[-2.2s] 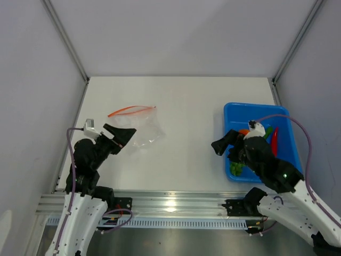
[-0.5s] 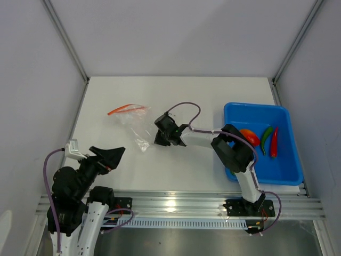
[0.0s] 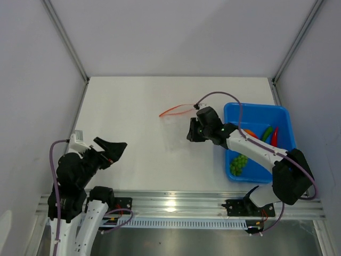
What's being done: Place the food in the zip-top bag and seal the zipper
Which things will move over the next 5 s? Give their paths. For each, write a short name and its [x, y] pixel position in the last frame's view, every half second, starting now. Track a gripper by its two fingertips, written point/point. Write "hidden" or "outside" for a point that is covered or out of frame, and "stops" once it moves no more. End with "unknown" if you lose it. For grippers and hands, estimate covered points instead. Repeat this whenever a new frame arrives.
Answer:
clear zip-top bag with orange zipper: [182, 128] [187, 122] [189, 125] [192, 134] [192, 140] [192, 140] [192, 141] [193, 146] [198, 159] [199, 164] [199, 168]
robot's left gripper: [114, 150]/[125, 143] [124, 146]/[134, 139] [122, 149]/[132, 144] [125, 152]/[135, 148] [125, 152]/[135, 149] [123, 153]/[133, 151] [124, 154]/[134, 152] [124, 154]/[134, 152] [125, 155]/[136, 153] stops
robot's right gripper: [188, 137]/[190, 137] [186, 122]/[200, 121] [167, 115]/[179, 113] [185, 152]/[197, 146] [186, 136]/[204, 133] [170, 108]/[186, 112] [180, 116]/[195, 119] [182, 123]/[197, 124] [196, 135]/[198, 135] [193, 140]/[197, 140] [176, 149]/[193, 145]

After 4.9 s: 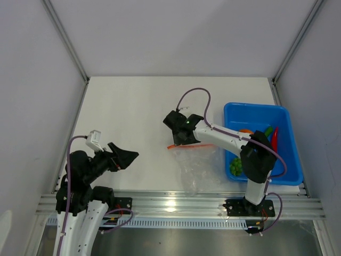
clear zip-top bag with orange zipper: [199, 167] [200, 168] [201, 167] [201, 168] [192, 172] [185, 175] [183, 177] [182, 178] [179, 177] [175, 168] [174, 155]
robot's left gripper: [127, 154]/[137, 152] [127, 153]/[137, 152] [125, 155]/[134, 151] [129, 157]/[139, 150] [138, 159]/[146, 152] [147, 165]/[151, 155] [149, 161]/[152, 152] [154, 162]/[157, 156] [161, 160]/[161, 160] [157, 145]/[157, 145] [153, 143]/[153, 143]
robot's right gripper: [181, 142]/[195, 140] [172, 160]/[188, 152] [178, 161]/[188, 155] [185, 160]/[185, 160] [174, 162]/[174, 162] [171, 170]/[171, 170] [169, 174]/[169, 174] [168, 174]/[168, 174] [168, 174]/[168, 174] [167, 174]/[177, 164] [158, 144]/[173, 139]

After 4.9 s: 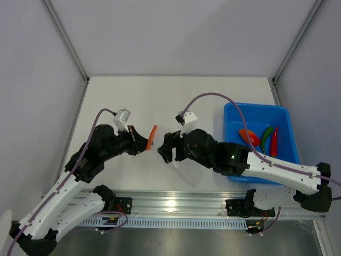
clear zip-top bag with orange zipper: [176, 157] [165, 141] [143, 140] [145, 148] [148, 152] [149, 156] [151, 153] [157, 151] [158, 151] [159, 149] [159, 147]
robot's left gripper: [153, 142]/[153, 142] [145, 136]/[145, 136] [142, 133]/[142, 133] [149, 143]/[149, 143] [151, 144]/[151, 144] [147, 144]/[152, 145] [151, 147]/[151, 147] [151, 146]/[151, 146] [153, 145]/[153, 145] [155, 144]/[155, 144] [158, 142]/[158, 142]
robot's right gripper: [159, 149]/[174, 143] [156, 155]/[171, 149] [173, 166]/[189, 160] [158, 137]/[173, 138] [161, 146]/[167, 147] [158, 151]/[158, 151] [159, 147]/[159, 147] [172, 147]/[172, 147] [173, 150]/[179, 149] [173, 147]/[193, 143] [218, 126]/[239, 130]

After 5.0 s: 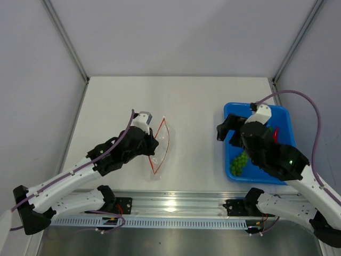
clear zip-top bag with orange zipper: [159, 147] [162, 148] [164, 147] [163, 149] [163, 149] [164, 149] [164, 149] [168, 151] [168, 156] [169, 158] [170, 159]
orange-red mango: hidden [249, 138] [249, 138] [248, 137] [246, 134] [245, 133] [245, 131] [219, 120] [178, 142] [170, 137] [174, 144]
robot's left gripper: [158, 142]/[158, 142] [160, 143]/[160, 143] [161, 143]/[161, 143] [160, 145]/[160, 145] [161, 145]/[161, 145] [162, 146]/[162, 146] [162, 146]/[162, 146] [164, 148]/[164, 148] [170, 153]/[170, 153] stops
robot's right gripper: [218, 126]/[239, 130] [241, 131]/[260, 139] [242, 135]/[262, 137] [237, 138]/[255, 138] [239, 138]/[256, 137] [239, 136]/[251, 135] [239, 133]/[252, 134] [211, 127]/[223, 127] [170, 151]/[179, 143] [163, 145]/[173, 137] [168, 151]/[178, 144]

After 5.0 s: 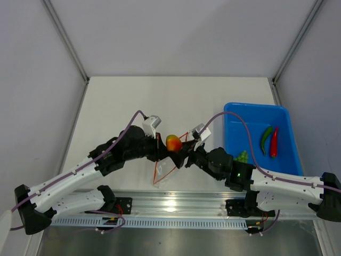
orange-red mango: [174, 143] [178, 148] [174, 156] [170, 162] [170, 161] [174, 164] [174, 164] [175, 166] stops
green chili pepper: [266, 139] [266, 139] [266, 139] [266, 139] hidden [266, 139] [264, 139] [258, 135] [248, 131] [214, 139] [184, 167]
robot's right gripper: [168, 151]/[178, 144] [170, 154]/[181, 146] [171, 155]/[187, 145] [195, 131]/[216, 129] [250, 122]/[270, 133] [258, 133]/[272, 144] [255, 139]/[264, 145] [255, 139]/[258, 141] [248, 128]/[251, 129] [209, 146]/[210, 146] [183, 176]/[183, 176]

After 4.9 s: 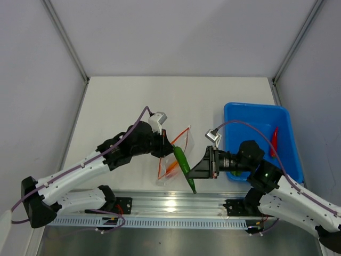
clear zip-top bag with orange zipper: [175, 156] [171, 152] [169, 153] [168, 153] [166, 153] [165, 155] [163, 157] [162, 157] [162, 157] [163, 159] [163, 159]
orange-red mango: [173, 168] [169, 161] [170, 162] [172, 162] [165, 159] [163, 161] [162, 163] stops
green chili pepper: [184, 169] [183, 161] [179, 152] [176, 146] [173, 145] [166, 158] [163, 167] [162, 169] [162, 169] stops
robot's left gripper: [175, 149]/[175, 149] [169, 146]/[169, 146] [165, 144]/[165, 144] [164, 146]/[164, 146] [165, 147]/[165, 147] [164, 148]/[164, 148] [163, 149]/[163, 149] [163, 149]/[163, 149] [164, 149]/[164, 149] [166, 151]/[166, 151] [166, 153]/[166, 153]
robot's right gripper: [185, 175]/[185, 175] [180, 164]/[180, 165] [168, 156]/[169, 158] [174, 145]/[174, 147] [169, 143]/[170, 146] [166, 139]/[172, 149] [167, 143]/[174, 151] [195, 124]/[206, 129] [258, 121]/[272, 131] [265, 133]/[279, 141] [266, 142]/[280, 149]

